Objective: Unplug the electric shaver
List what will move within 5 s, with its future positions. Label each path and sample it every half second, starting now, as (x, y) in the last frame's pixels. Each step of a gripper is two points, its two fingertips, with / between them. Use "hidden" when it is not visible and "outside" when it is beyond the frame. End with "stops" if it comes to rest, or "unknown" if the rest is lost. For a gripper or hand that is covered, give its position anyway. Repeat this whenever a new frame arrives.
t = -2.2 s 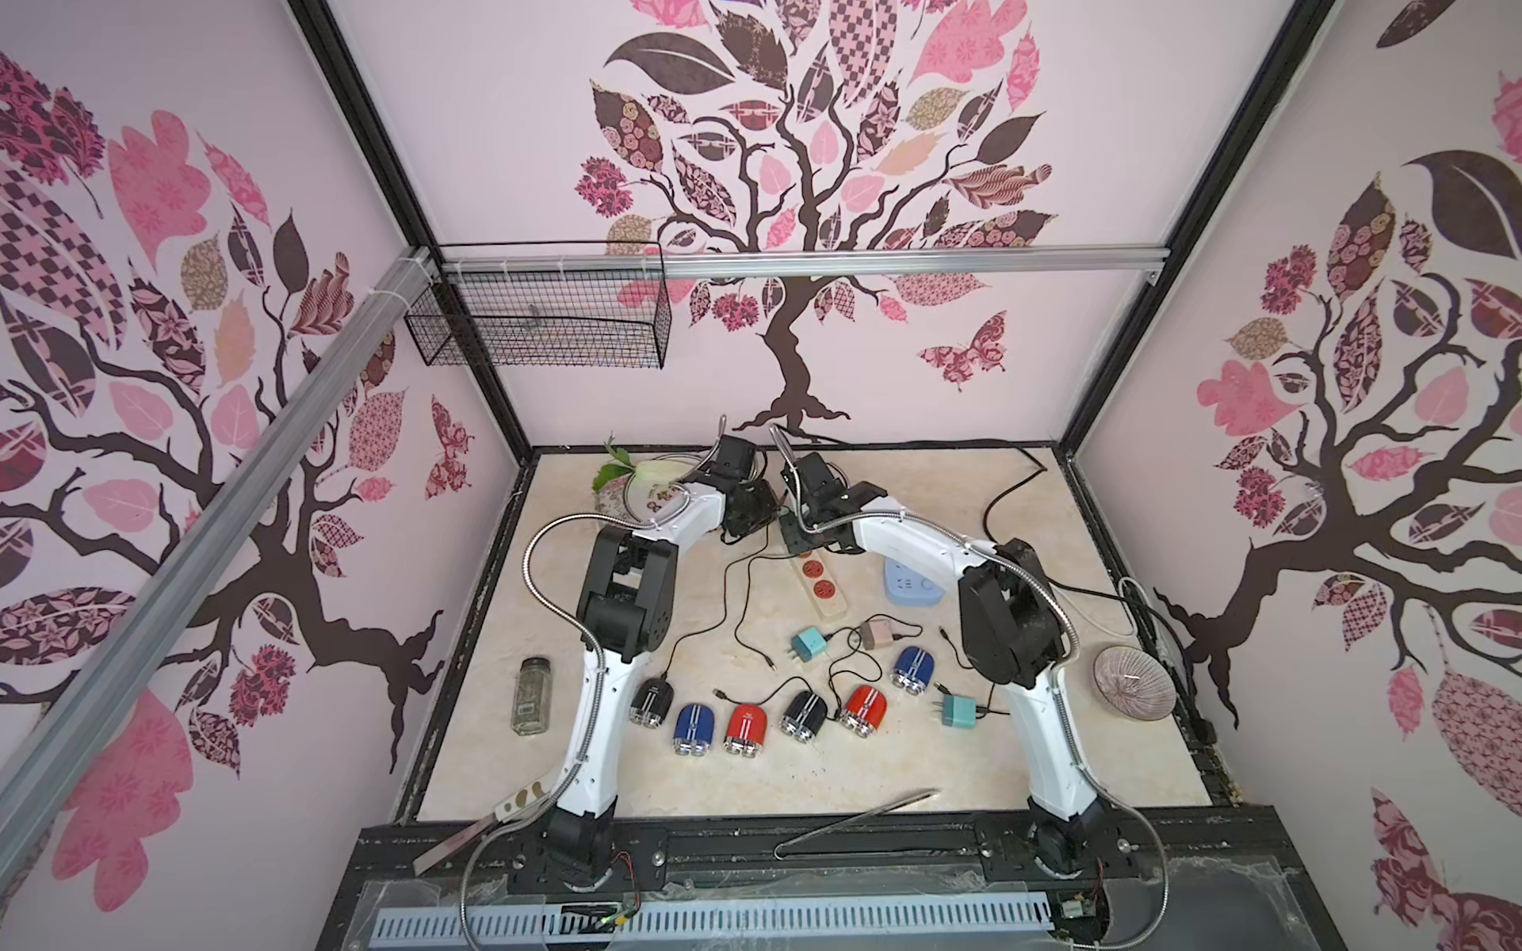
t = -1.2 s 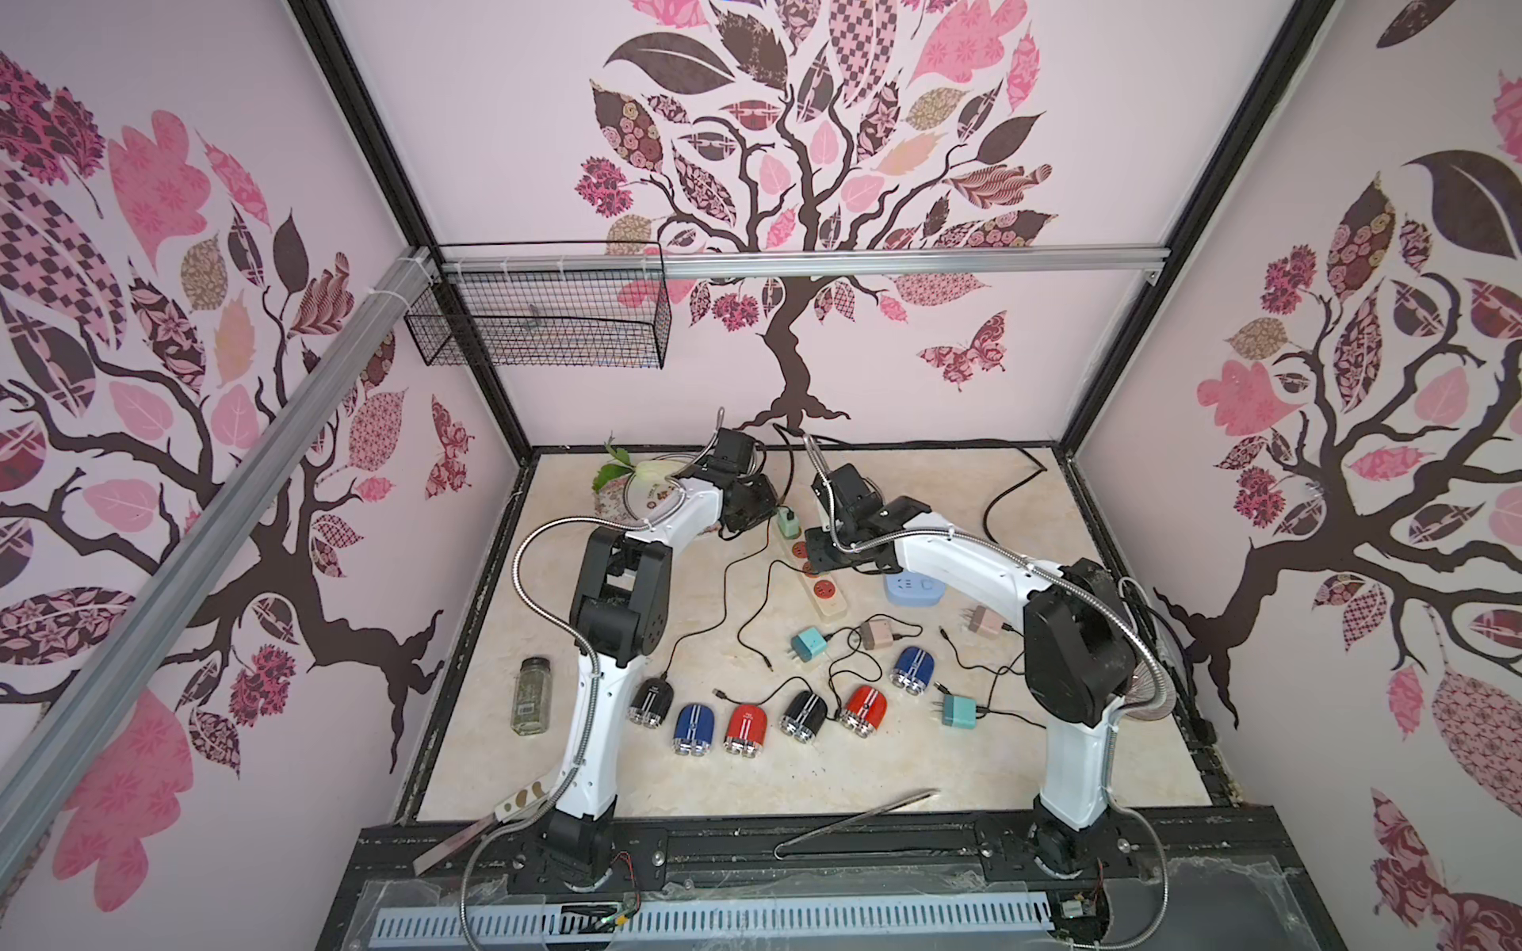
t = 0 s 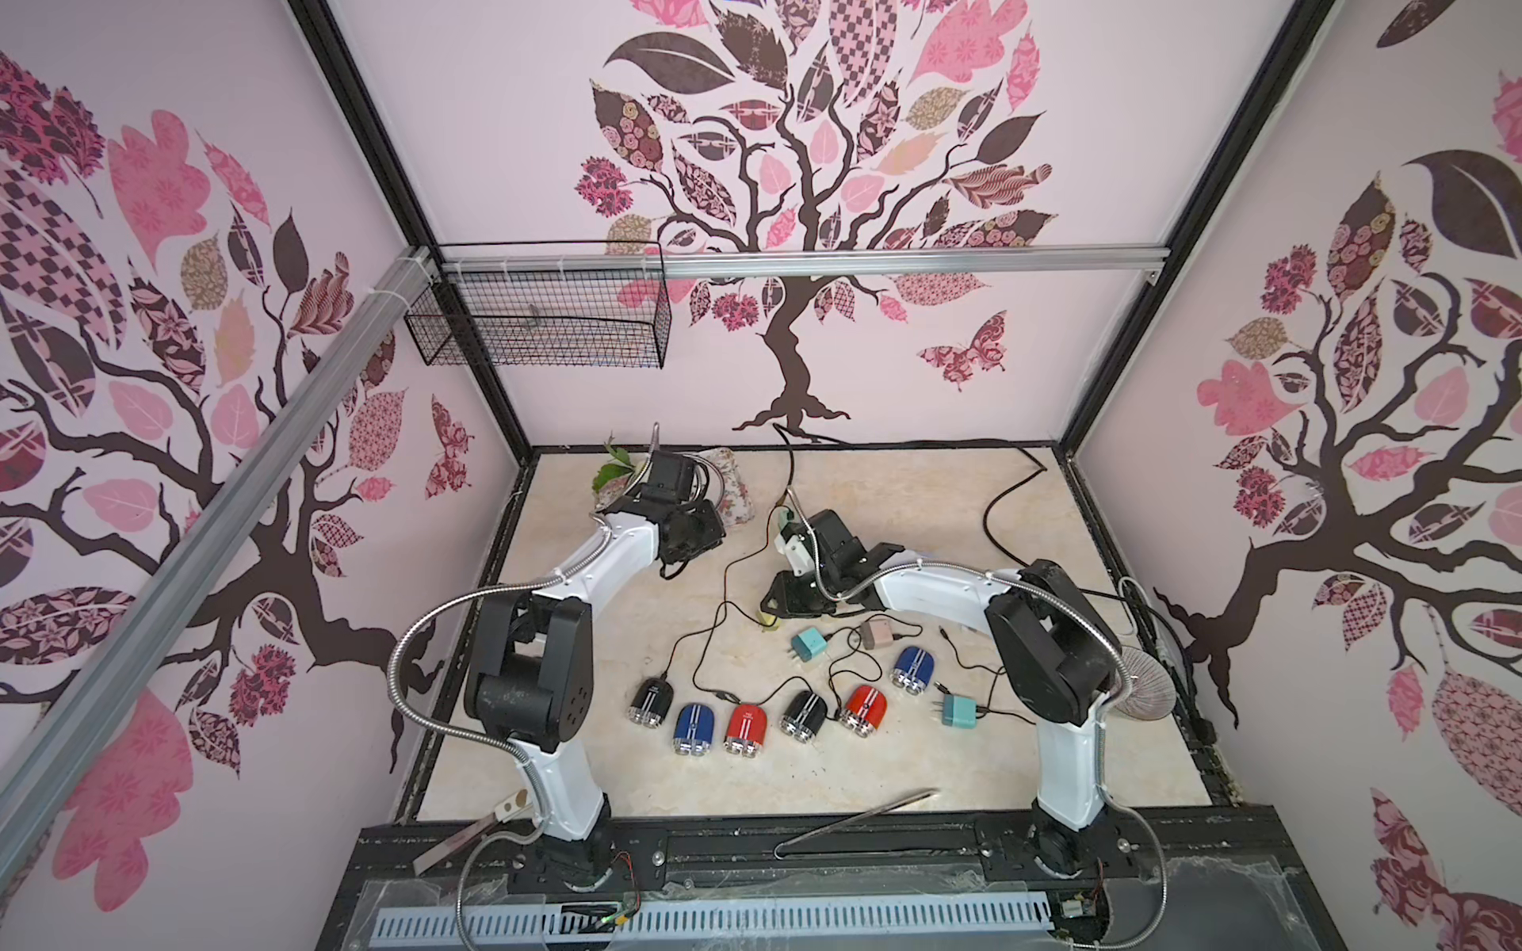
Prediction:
left gripper: (716, 525)/(704, 544) (701, 550)/(701, 567) (685, 574)/(698, 590) (668, 602)/(690, 611) (658, 638)/(684, 646) (648, 675)/(679, 681) (642, 698)/(677, 703) (642, 701)/(680, 708) (644, 701)/(680, 708) (647, 699)/(678, 708) (659, 670)/(686, 684)
right gripper: (766, 616)/(773, 602) (759, 622)/(768, 608) (754, 628)/(763, 613) (754, 628)/(763, 611) (764, 610)/(771, 592) (774, 593)/(778, 573) (779, 587)/(782, 566) (778, 599)/(780, 578) (775, 599)/(778, 578) (766, 599)/(768, 580) (736, 595)/(738, 578)

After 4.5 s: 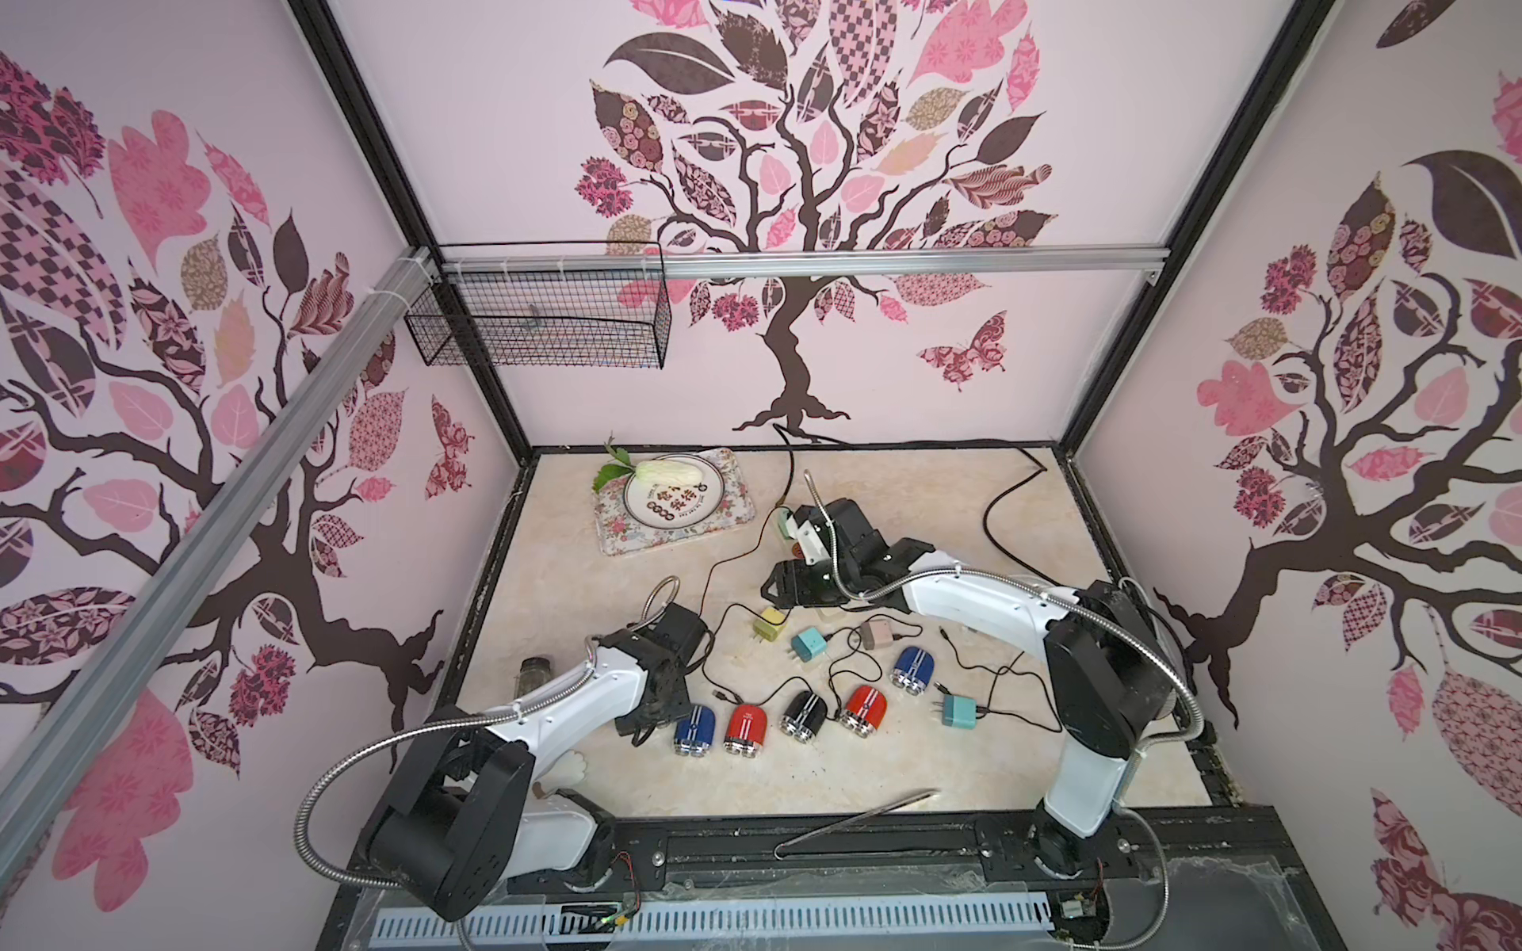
black charging cable: (711, 630) (715, 622) (719, 615) (721, 611) (723, 611) (723, 611) (723, 611) (722, 607) (719, 596) stops
left gripper: (647, 699)/(678, 708) (659, 670)/(686, 684) (672, 641)/(695, 660) (679, 626)/(700, 647) (684, 617)/(703, 639) (685, 615)/(704, 636) (684, 613)/(703, 635) (681, 614)/(701, 636) (678, 617)/(699, 638) (674, 621)/(695, 642) (661, 631)/(685, 650)
right gripper: (766, 599)/(768, 580) (736, 595)/(738, 578) (706, 591)/(708, 576) (689, 592)/(690, 578) (688, 604)/(682, 590) (688, 606)/(681, 594) (689, 605)/(682, 596) (685, 598)/(678, 588) (682, 582)/(675, 573) (683, 566)/(676, 556) (689, 570)/(682, 560)

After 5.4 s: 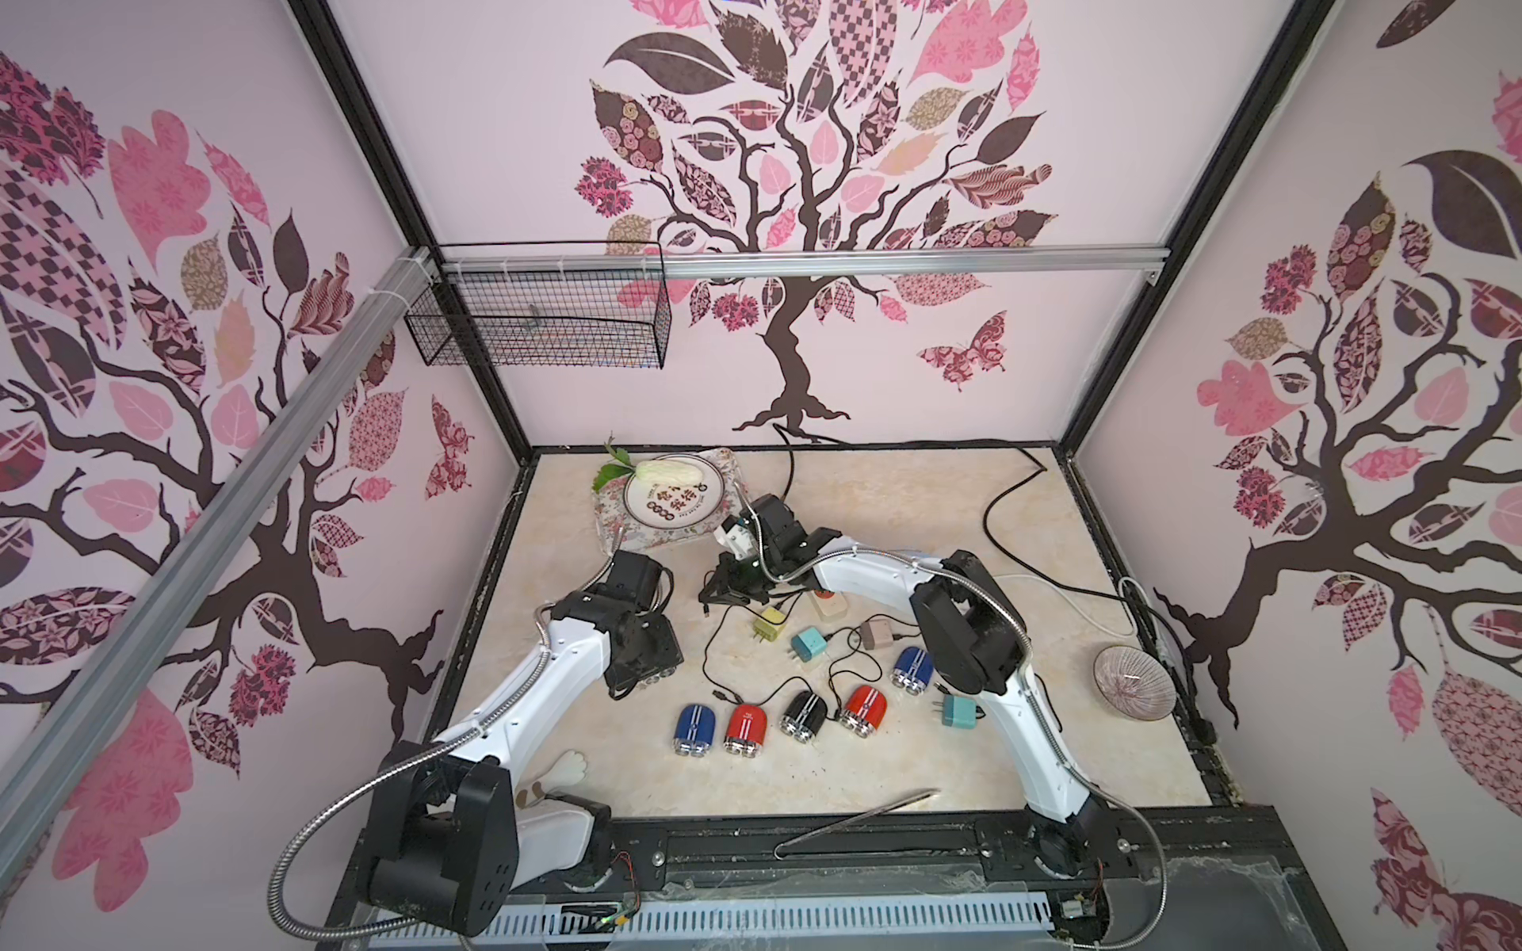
black electric shaver: (654, 661) (646, 680) (641, 691) stops
left gripper: (642, 656)/(675, 661) (629, 680)/(667, 676) (622, 694)/(665, 687) (618, 699)/(667, 689) (614, 701)/(670, 689) (615, 686)/(671, 672) (640, 631)/(685, 620) (689, 569)/(715, 562) (751, 569)/(770, 550) (770, 578)/(789, 558) (776, 580)/(795, 561)
right gripper: (704, 604)/(697, 594) (690, 619)/(683, 610) (691, 632)/(683, 623) (697, 639)/(690, 629) (699, 641)/(693, 629) (699, 639)/(694, 622) (724, 611)/(719, 589) (765, 564)/(761, 538) (789, 524)/(786, 497) (788, 527)/(786, 503) (785, 534)/(786, 512)

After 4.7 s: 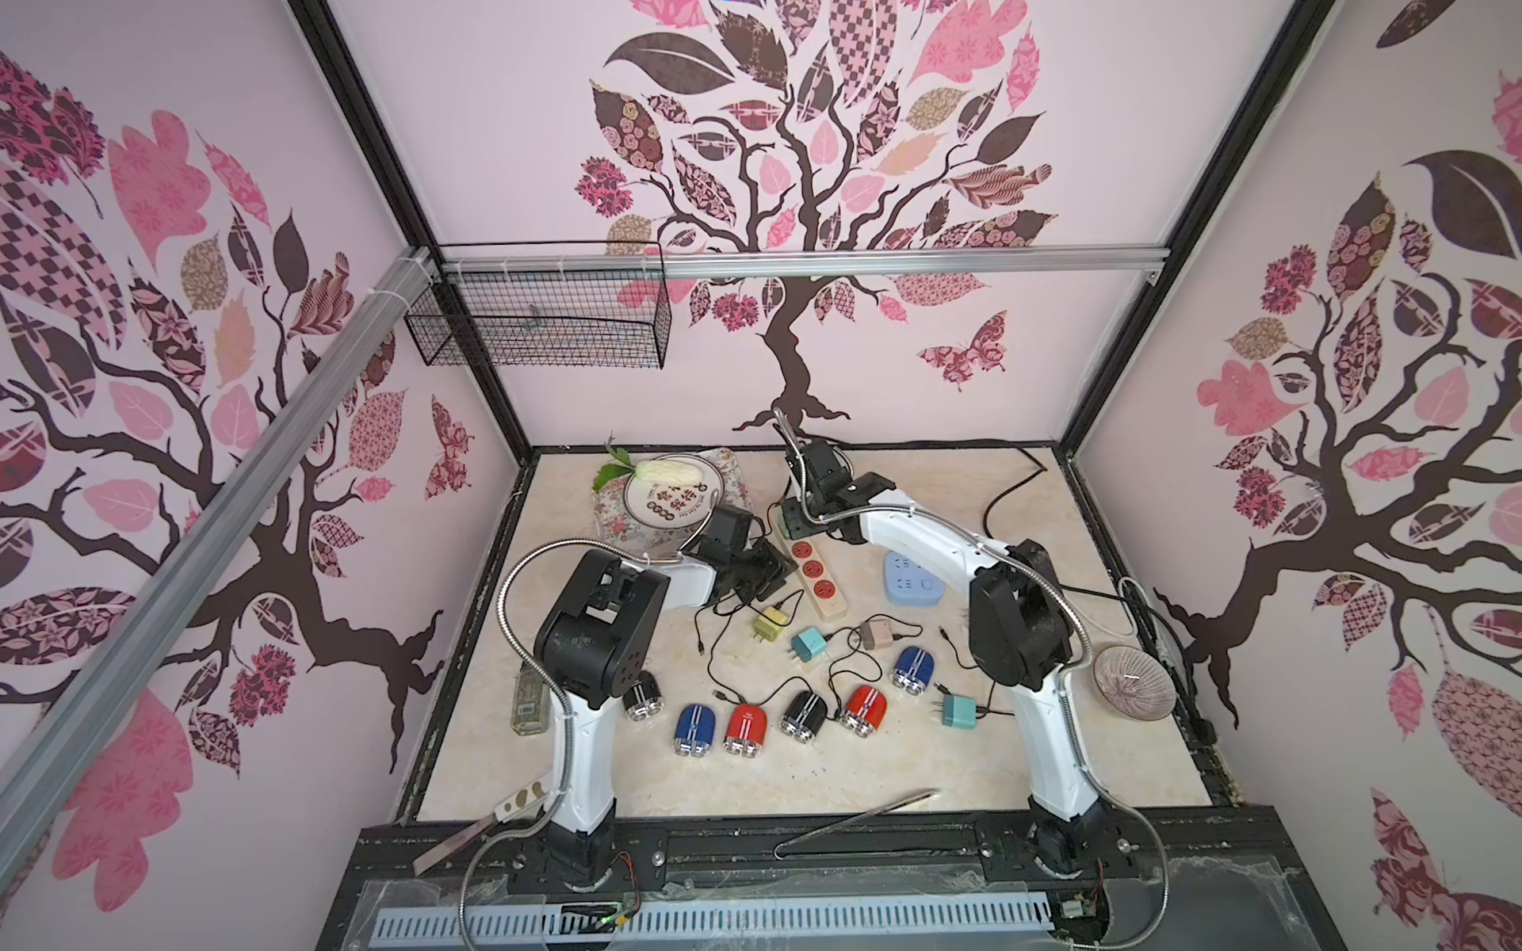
green plug adapter: (787, 523) hidden hidden hidden hidden hidden hidden hidden hidden hidden (733, 565)
left gripper: (775, 582)/(794, 563) (777, 578)/(796, 559) (778, 578)/(797, 559) (778, 578)/(797, 559) (778, 578)/(797, 559) (778, 578)/(797, 559) (778, 578)/(797, 559) (779, 576)/(797, 557) (771, 565)/(788, 546) (735, 561)/(751, 542) (696, 573)/(714, 555)
right gripper: (787, 533)/(785, 509) (783, 535)/(787, 515) (778, 531)/(785, 516) (778, 530)/(785, 516) (778, 530)/(785, 516) (778, 530)/(785, 516) (779, 527)/(785, 513) (781, 525)/(786, 511) (785, 532)/(790, 516) (771, 548)/(772, 532) (734, 569)/(732, 552)

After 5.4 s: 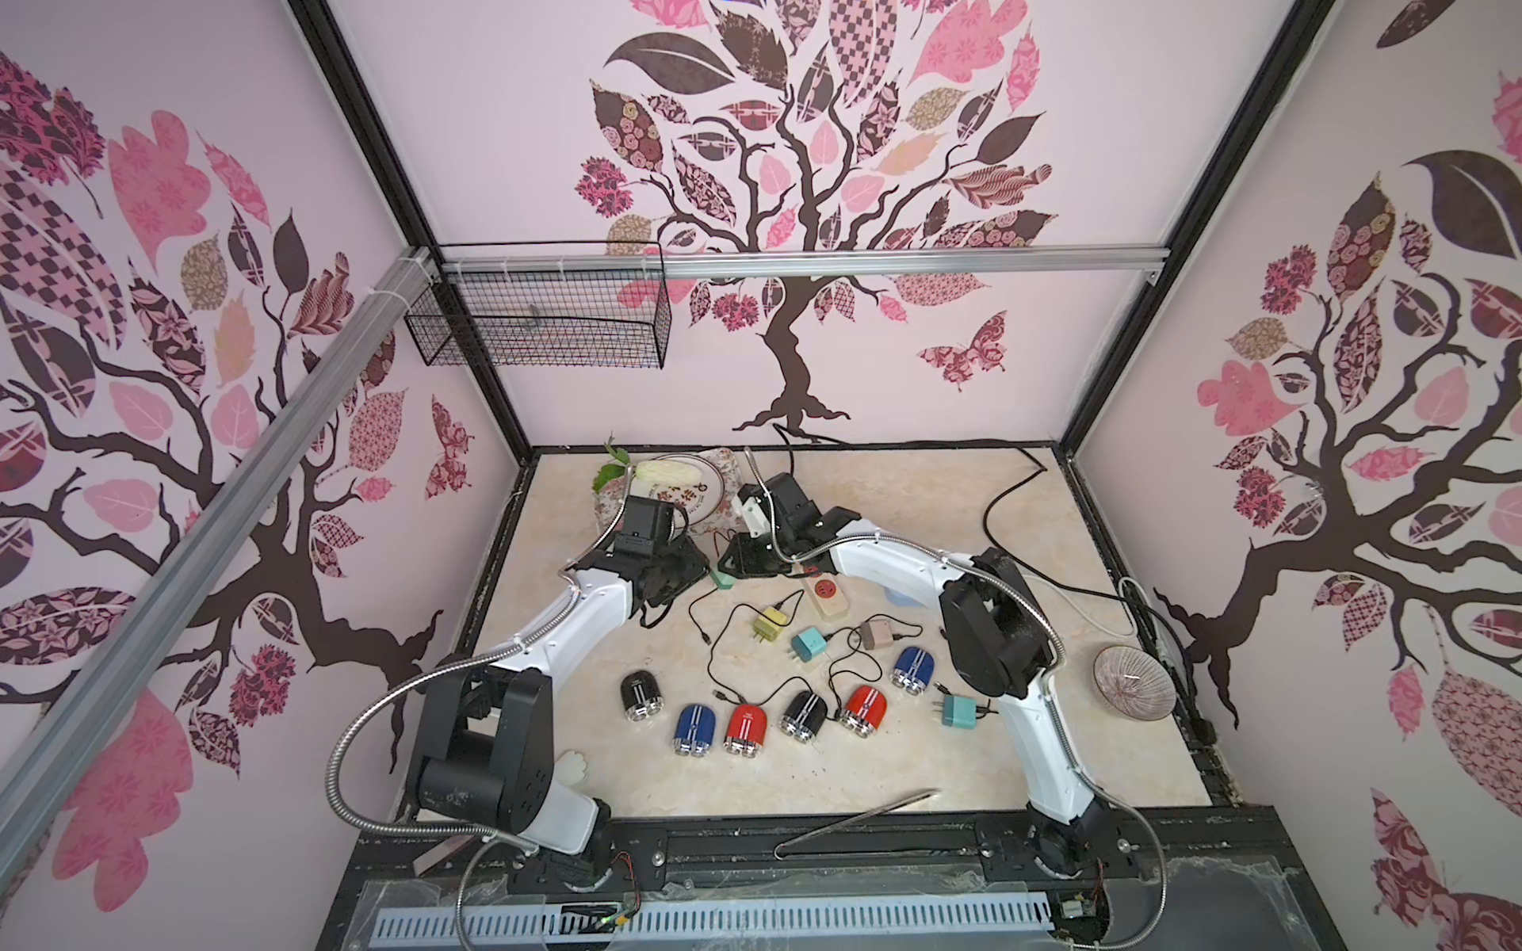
left gripper: (692, 580)/(709, 563) (698, 593)/(716, 578) (701, 603)/(719, 589) (691, 612)/(707, 599) (677, 621)/(694, 609) (675, 620)/(692, 608) (675, 618)/(692, 606) (690, 597)/(701, 578) (692, 563)/(701, 537) (651, 557)/(680, 548) (604, 558)/(660, 561)
right gripper: (725, 578)/(723, 561) (733, 593)/(730, 576) (738, 600)/(736, 583) (740, 594)/(736, 577) (741, 588)/(736, 571) (747, 582)/(740, 565) (761, 568)/(754, 549) (775, 554)/(770, 535) (830, 525)/(823, 499) (903, 551)/(922, 530) (963, 573)/(1005, 556)

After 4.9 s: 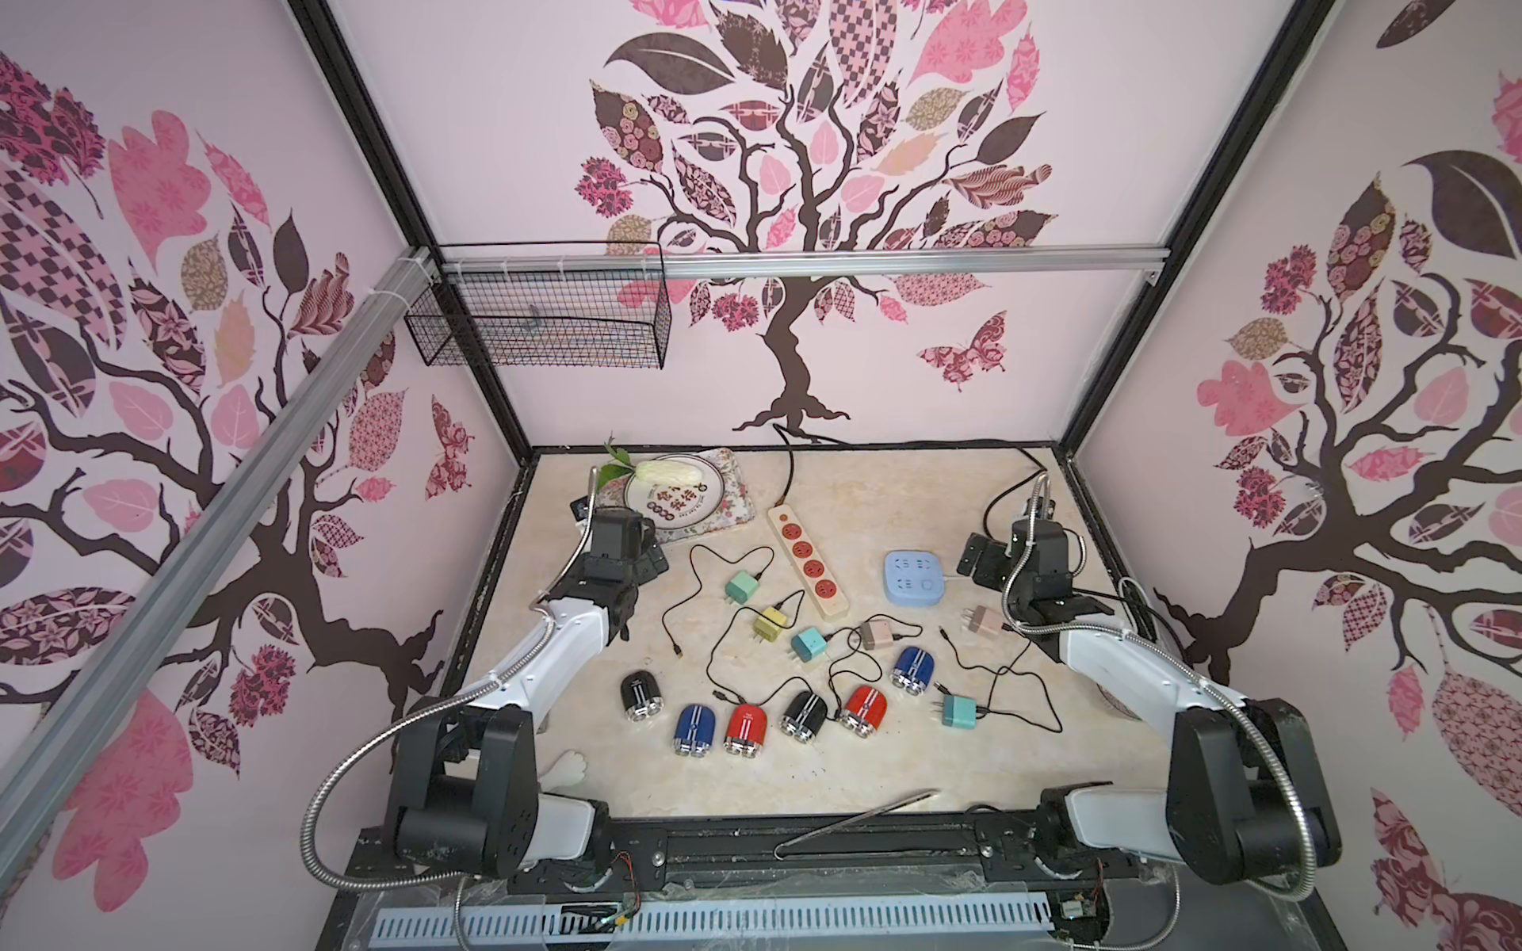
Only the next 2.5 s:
left gripper: (618, 552)/(663, 556) (549, 585)/(644, 580) (547, 590)/(635, 580) stops
right gripper: (961, 571)/(1001, 554) (973, 580)/(1020, 566) (977, 587)/(1035, 573) stops

